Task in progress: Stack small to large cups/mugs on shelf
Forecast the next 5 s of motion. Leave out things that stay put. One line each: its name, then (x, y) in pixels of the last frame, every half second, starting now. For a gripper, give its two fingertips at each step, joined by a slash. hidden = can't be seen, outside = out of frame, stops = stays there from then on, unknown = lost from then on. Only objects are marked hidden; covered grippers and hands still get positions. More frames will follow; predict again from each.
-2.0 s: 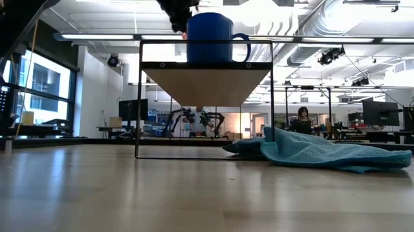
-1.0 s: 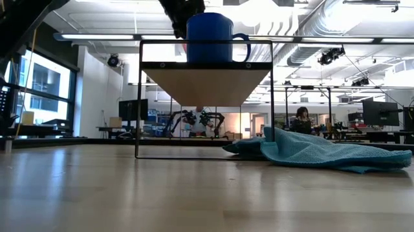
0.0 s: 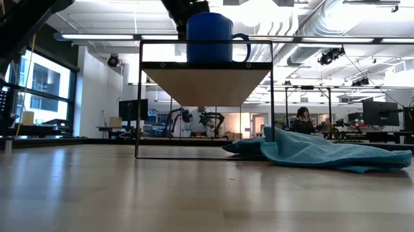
translucent pink plastic cup: hidden hidden (199, 57) (198, 57) (197, 57) (194, 56) (191, 56) (187, 55) (184, 54) (180, 52) (179, 49)
robot's left gripper: (202, 50)/(202, 50) (202, 50)/(202, 50) (201, 51)/(201, 50) (201, 51)/(201, 50) (198, 50)/(198, 50) (191, 52)/(191, 52) (187, 50)/(187, 50) (183, 50)/(183, 50) (180, 52)/(180, 52) (173, 53)/(173, 53) (172, 50)/(172, 50)

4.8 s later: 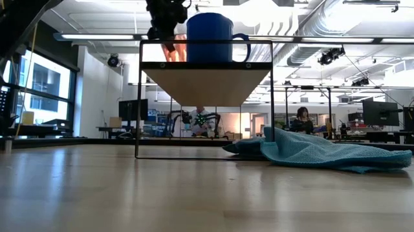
translucent pink plastic cup: (179, 51) (179, 46) (179, 43) (179, 42) (179, 43) (179, 43) (177, 46) (183, 49) (186, 49) (188, 50) (190, 52)
robot's left gripper: (172, 50)/(172, 50) (173, 46)/(173, 46) (172, 39)/(172, 39) (173, 41)/(173, 41) (174, 42)/(174, 42) (173, 42)/(173, 41) (173, 43)/(173, 42) (179, 46)/(179, 46) (182, 45)/(183, 44) (183, 46)/(183, 45) (185, 49)/(187, 45)

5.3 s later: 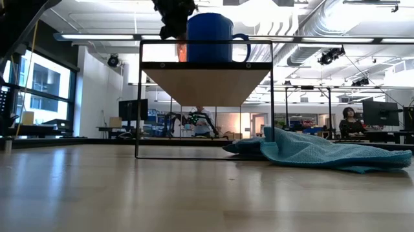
robot's left gripper: (187, 44)/(190, 39) (171, 37)/(173, 32) (168, 48)/(169, 43) (172, 50)/(174, 44) (179, 48)/(180, 43) (177, 51)/(178, 44) (184, 53)/(186, 47) (189, 53)/(192, 47) (190, 61)/(192, 56) (194, 62)/(196, 57) (186, 65)/(189, 60)

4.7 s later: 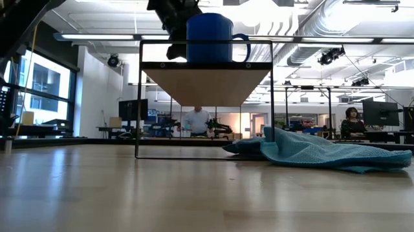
robot's left gripper: (194, 62)/(196, 57) (168, 62)/(170, 57) outside outside outside outside outside outside outside outside (150, 5)/outside

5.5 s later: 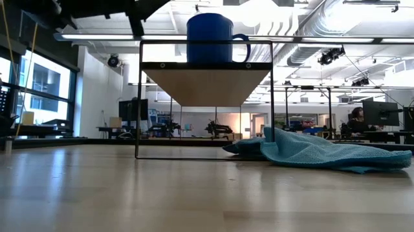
robot's right gripper: outside outside outside outside outside outside/(362, 2) (374, 9)/(356, 21) (350, 28)/(338, 37) (326, 44)/(320, 50) (322, 55)/(316, 61) (323, 63)/(317, 69)

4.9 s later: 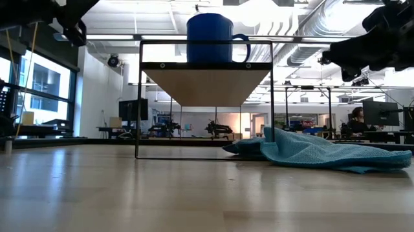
robot's left gripper: outside outside (95, 12)/outside (101, 33)/(92, 22) (104, 51)/(97, 41) (106, 60)/(98, 51) (98, 33)/(85, 26) (91, 32)/(78, 26) (91, 39)/(78, 32) stops
robot's right gripper: (323, 59)/(317, 65) (320, 64)/(315, 71) (320, 64)/(315, 71) (318, 65)/(314, 72) (318, 66)/(314, 71) (318, 66)/(314, 71) (319, 65)/(314, 69) (319, 65)/(314, 70) (320, 64)/(315, 70) (325, 63)/(319, 68) (325, 62)/(319, 68)

